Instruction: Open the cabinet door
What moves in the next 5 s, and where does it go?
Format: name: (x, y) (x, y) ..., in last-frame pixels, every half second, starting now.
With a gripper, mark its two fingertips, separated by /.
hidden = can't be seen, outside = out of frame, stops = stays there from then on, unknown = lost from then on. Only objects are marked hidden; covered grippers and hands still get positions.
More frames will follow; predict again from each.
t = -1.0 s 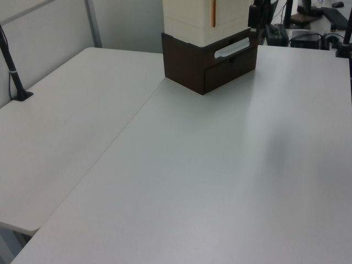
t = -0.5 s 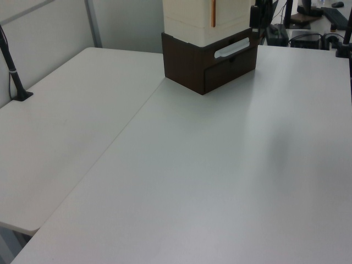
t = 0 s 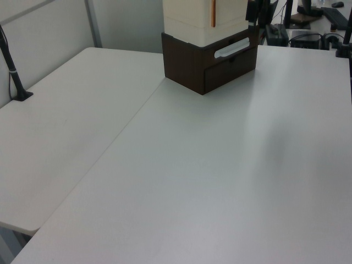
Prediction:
cream cabinet door with brown handle: (232, 11) (232, 11) (232, 11) (232, 11) (232, 11) (233, 11) (235, 12) (240, 13) stops
gripper: (262, 23)/(252, 33) (243, 13)/(230, 21) (230, 3)/(215, 10) (226, 5)/(210, 11) (221, 6)/(209, 10) (216, 9)/(213, 10) (220, 12)/(217, 13) (240, 27)/(232, 33) outside/(228, 6) outside outside

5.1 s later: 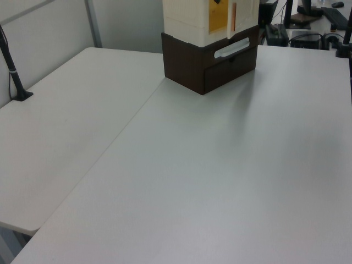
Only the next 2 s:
cream cabinet door with brown handle: (243, 14) (265, 13) (282, 10) (288, 9) (290, 8)
gripper: outside/(218, 3) outside/(249, 6) (261, 0)/(257, 12) (264, 11)/(256, 22) (263, 21)/(255, 32)

